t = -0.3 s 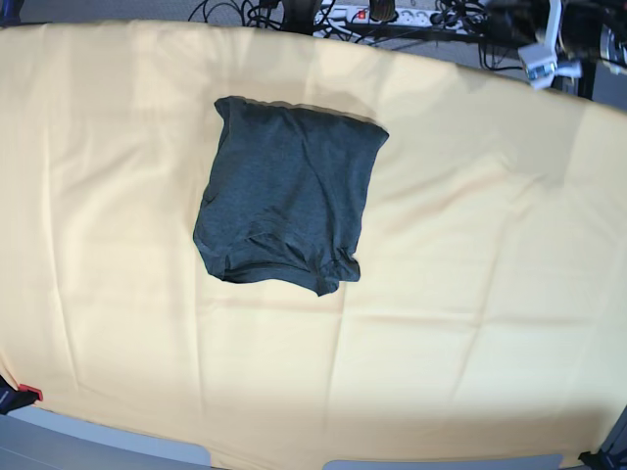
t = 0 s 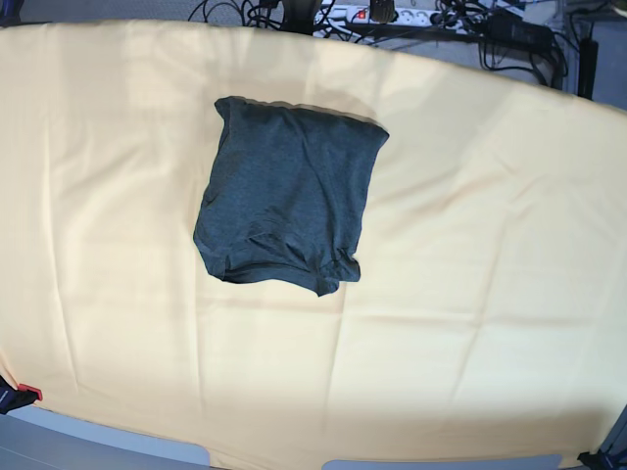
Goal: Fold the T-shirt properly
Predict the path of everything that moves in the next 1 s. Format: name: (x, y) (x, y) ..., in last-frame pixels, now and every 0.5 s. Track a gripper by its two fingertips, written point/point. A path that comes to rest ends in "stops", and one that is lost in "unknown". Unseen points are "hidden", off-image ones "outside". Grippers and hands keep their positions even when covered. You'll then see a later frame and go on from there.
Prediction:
robot's left gripper: outside outside (418, 3)/(418, 3)

